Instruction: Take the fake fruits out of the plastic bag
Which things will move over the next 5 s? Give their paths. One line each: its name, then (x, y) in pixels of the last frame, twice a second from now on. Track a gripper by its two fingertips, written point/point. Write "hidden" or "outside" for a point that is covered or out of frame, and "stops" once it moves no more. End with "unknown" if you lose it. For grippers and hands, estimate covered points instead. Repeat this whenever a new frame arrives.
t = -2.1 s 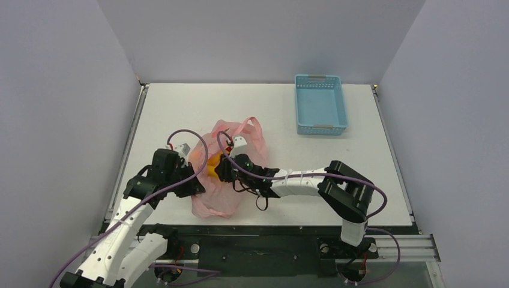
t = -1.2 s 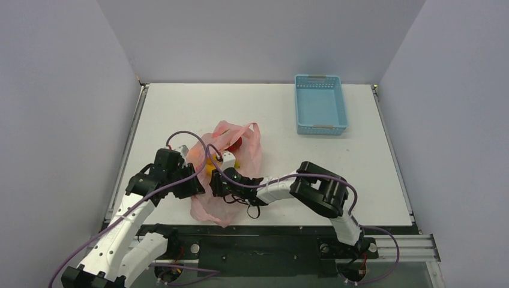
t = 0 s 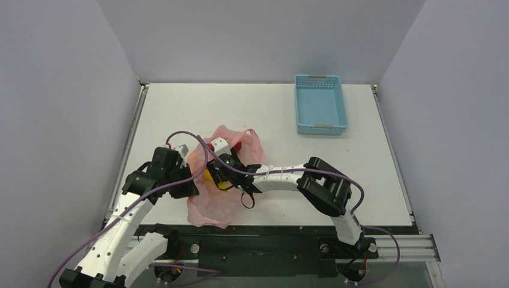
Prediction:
yellow banana: (214, 177) (207, 183) (204, 186) (204, 186) hidden hidden (218, 173) (236, 156) (282, 111) (313, 92) (327, 93)
robot's right gripper: (214, 172)/(226, 165) (204, 180)/(216, 172) (209, 181)/(221, 174) (198, 186)/(210, 178) (203, 188)/(208, 185) (210, 178)/(215, 176) (233, 187)/(238, 184) (243, 180)/(248, 177) (284, 131)/(289, 132) (317, 99)/(322, 101) (327, 105)/(332, 107)

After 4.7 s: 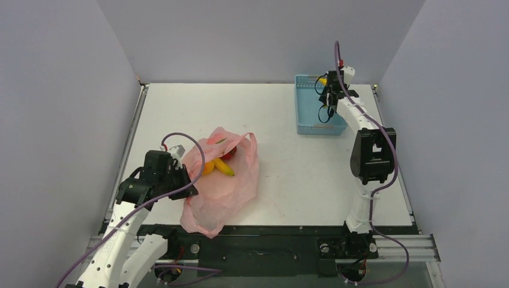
yellow banana: (325, 86) (328, 98) (327, 101) stops
robot's right gripper: (325, 99)/(329, 101) (327, 105)/(332, 107) (324, 99)/(334, 103) (318, 93)/(329, 97) (267, 141)/(279, 140) (224, 175)/(234, 166) (217, 177)/(227, 168) (217, 175)/(227, 167) (222, 172)/(229, 166) (222, 174)/(227, 170) (224, 174)/(227, 171)

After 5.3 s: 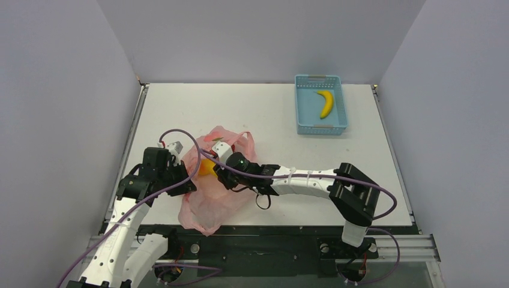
yellow banana: (216, 169) (218, 175) (228, 173) (275, 120) hidden (313, 102) (309, 104) stops
robot's right gripper: (219, 179)/(223, 176) (227, 194)/(229, 190) (245, 186)/(245, 183) (283, 126)/(285, 125) (306, 102)/(311, 102) (314, 103)/(318, 102) (308, 115)/(312, 113) (307, 110)/(310, 108) (307, 111)/(315, 107) (310, 108)/(324, 101) (290, 101)/(309, 100)

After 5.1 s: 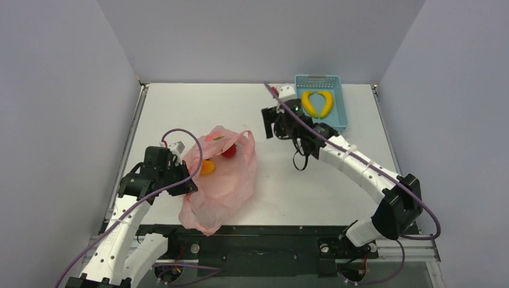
orange-yellow mango: (205, 167) (205, 167) (205, 167) hidden hidden hidden hidden hidden (216, 162) (239, 145) (269, 111)
round red fruit: (228, 150) (228, 150) (228, 150) (228, 150) (226, 149) (217, 148) (218, 148) (220, 149) (225, 149) stops
robot's right gripper: (268, 125)/(286, 120) (222, 169)/(234, 157) (206, 190)/(216, 176) (195, 180)/(206, 166) (192, 178)/(201, 162) (188, 173)/(196, 158) (193, 169)/(198, 160) (211, 179)/(217, 170) (224, 173)/(231, 165) (237, 163)/(246, 156) (283, 105)/(295, 105)

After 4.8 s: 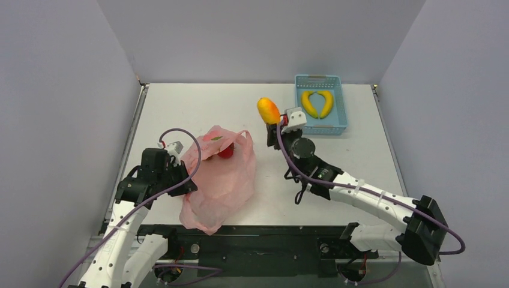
orange-yellow mango: (269, 111) hidden (317, 99) (316, 101) (316, 101) hidden (316, 101) stops
robot's right gripper: (269, 124)/(280, 122) (312, 84)/(321, 87) (316, 95)/(324, 98) (313, 98)/(322, 101) (309, 99)/(323, 103) (303, 89)/(320, 93) (260, 142)/(277, 139) (225, 159)/(241, 149) (212, 173)/(230, 165) (209, 151)/(229, 148) (210, 139)/(227, 138)

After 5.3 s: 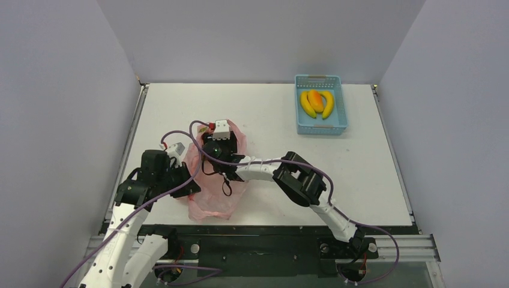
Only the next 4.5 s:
round red fruit: hidden hidden (214, 167) (227, 173) hidden (331, 105) (333, 112) hidden hidden hidden
robot's right gripper: (212, 138)/(227, 138) (217, 144)/(228, 142) (207, 161)/(216, 156) (222, 170)/(229, 162) (294, 99)/(307, 100) (321, 103)/(332, 104) (325, 108)/(335, 107) (328, 115)/(337, 114) (324, 116)/(336, 115) (319, 117)/(335, 114)

